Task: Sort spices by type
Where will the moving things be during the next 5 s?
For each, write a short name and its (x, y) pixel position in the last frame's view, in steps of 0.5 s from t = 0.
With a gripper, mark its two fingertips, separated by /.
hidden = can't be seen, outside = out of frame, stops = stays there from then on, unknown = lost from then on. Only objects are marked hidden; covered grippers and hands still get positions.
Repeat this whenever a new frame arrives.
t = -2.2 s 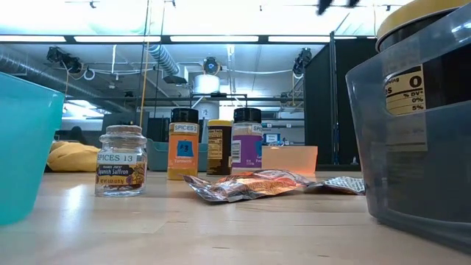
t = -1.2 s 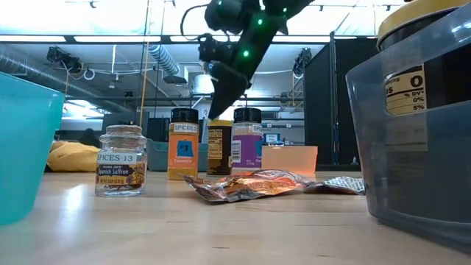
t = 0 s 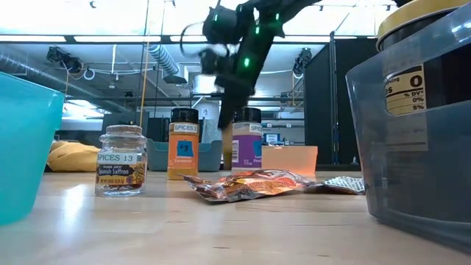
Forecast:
small dark spice bottle with yellow lid: (233, 144) (292, 37) hidden hidden hidden hidden hidden hidden hidden hidden hidden
robot's right gripper: (220, 128)/(225, 126) (279, 21)/(277, 30) outside outside outside outside outside outside outside (378, 27)/(381, 33) (372, 100)/(372, 106)

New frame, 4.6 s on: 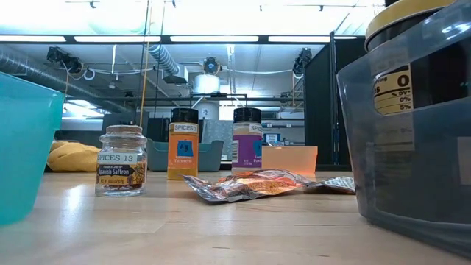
small glass spice jar: hidden hidden hidden hidden hidden hidden (306, 102) (302, 124) (298, 141) (299, 147) (300, 149)
robot's right gripper: (382, 43)/(385, 48) (373, 111)/(372, 117) (374, 145)/(369, 149) (378, 174)/(370, 173) (376, 175)/(371, 175) (333, 122)/(333, 126) (296, 99)/(302, 101) (295, 129)/(300, 131) (291, 149)/(296, 150) (295, 154)/(301, 155) (294, 154)/(301, 156)

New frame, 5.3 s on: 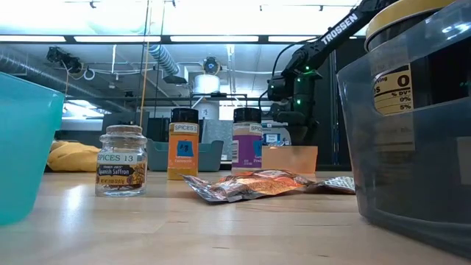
glass saffron jar with cork lid: (121, 161) (121, 161) (121, 161) (121, 161) (121, 161) (121, 161) (121, 161) (123, 161) (135, 142) (163, 97) (224, 60)
robot's left gripper: outside outside outside outside (142, 14)/outside (117, 49)/(128, 33) (120, 81)/(129, 58) (120, 85)/(130, 62) (122, 83)/(132, 59) (124, 80)/(134, 56) (124, 80)/(134, 55)
robot's right gripper: (295, 154)/(301, 155) (283, 113)/(288, 117) (247, 2)/(242, 21) outside/(167, 16) (84, 41)/(99, 67) (97, 86)/(111, 97) (102, 125)/(116, 129) (106, 142)/(119, 142) (111, 138)/(118, 138) (146, 85)/(148, 90) (223, 40)/(221, 42)

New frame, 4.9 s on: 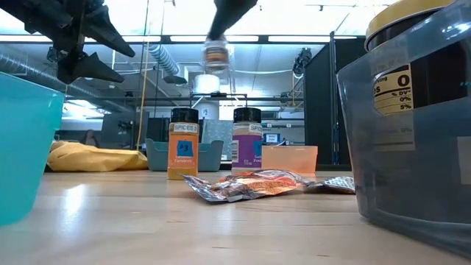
glass saffron jar with cork lid: (216, 53) (254, 88) (284, 117) (284, 135) (277, 148) hidden hidden hidden hidden hidden hidden
robot's left gripper: (124, 80)/(134, 56) (126, 78)/(137, 53) (126, 78)/(139, 54) (126, 76)/(141, 54) (126, 76)/(141, 53) (126, 76)/(141, 53) (126, 76)/(141, 53) (138, 60)/(149, 31) (166, 67)/(178, 45) (181, 108)/(197, 100) (184, 125)/(199, 119)
robot's right gripper: (210, 39)/(208, 42) (248, 71)/(249, 71) (284, 115)/(285, 116) (285, 132)/(285, 132) (272, 140)/(272, 139) (277, 153)/(278, 152) (278, 156)/(279, 154) (277, 144)/(278, 143) (282, 88)/(285, 89) (297, 45)/(302, 49) (304, 58)/(307, 62)

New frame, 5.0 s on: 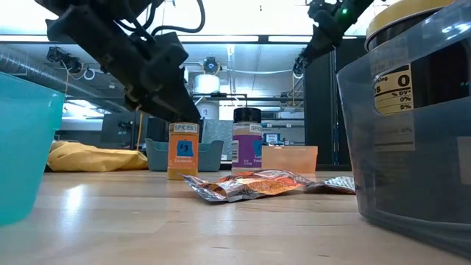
orange turmeric bottle with black cap: (183, 144) (184, 129) (186, 113) (187, 98) (174, 121) (170, 133) (169, 141) (169, 146) (169, 149) stops
robot's left gripper: (184, 125)/(199, 119) (187, 126)/(197, 123) (205, 93)/(218, 87) (184, 85)/(198, 84) (172, 109)/(184, 109) (167, 123)/(179, 123) (161, 126)/(176, 126) (164, 126)/(179, 126) (205, 96)/(215, 89) (240, 65)/(243, 54) (228, 82)/(235, 71)
robot's right gripper: (304, 58)/(307, 62) (304, 58)/(308, 62) (307, 51)/(310, 55) (316, 43)/(318, 47) stops

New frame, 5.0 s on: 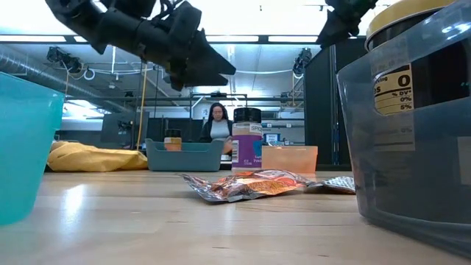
purple-label spice bottle with black cap: (247, 144) (247, 144) (248, 144) (249, 141) (239, 98) (204, 116) (199, 129) (194, 136) (188, 143) (199, 149) (202, 149)
robot's left gripper: (228, 82)/(235, 71) (248, 104)/(257, 94) (251, 123)/(260, 114) (252, 121)/(259, 114) (237, 83)/(247, 76) (202, 102)/(213, 100) (198, 116)/(209, 115) (193, 120)/(204, 119) (188, 124)/(203, 125) (189, 123)/(204, 124) (222, 94)/(235, 94)

